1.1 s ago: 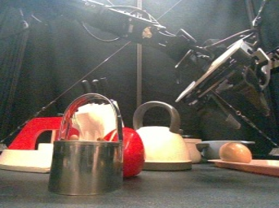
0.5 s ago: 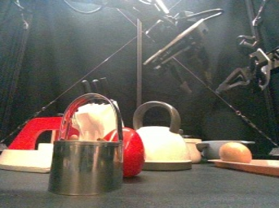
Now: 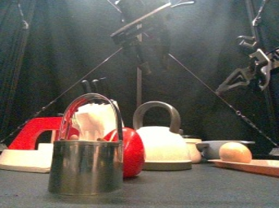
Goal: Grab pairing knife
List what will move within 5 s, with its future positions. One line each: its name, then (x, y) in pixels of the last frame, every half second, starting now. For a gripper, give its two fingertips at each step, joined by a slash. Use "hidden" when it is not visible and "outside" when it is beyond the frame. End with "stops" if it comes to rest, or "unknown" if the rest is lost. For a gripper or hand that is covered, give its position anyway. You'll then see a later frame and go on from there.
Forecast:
robot's left gripper: (150, 71)/(171, 68) (102, 64)/(120, 65) (63, 80)/(79, 83) (62, 101)/(77, 102) (59, 110)/(74, 110) (57, 114)/(72, 114) (58, 116)/(73, 116) (56, 117)/(71, 118) (56, 117)/(68, 118) (59, 115)/(70, 116) (64, 105)/(75, 103)

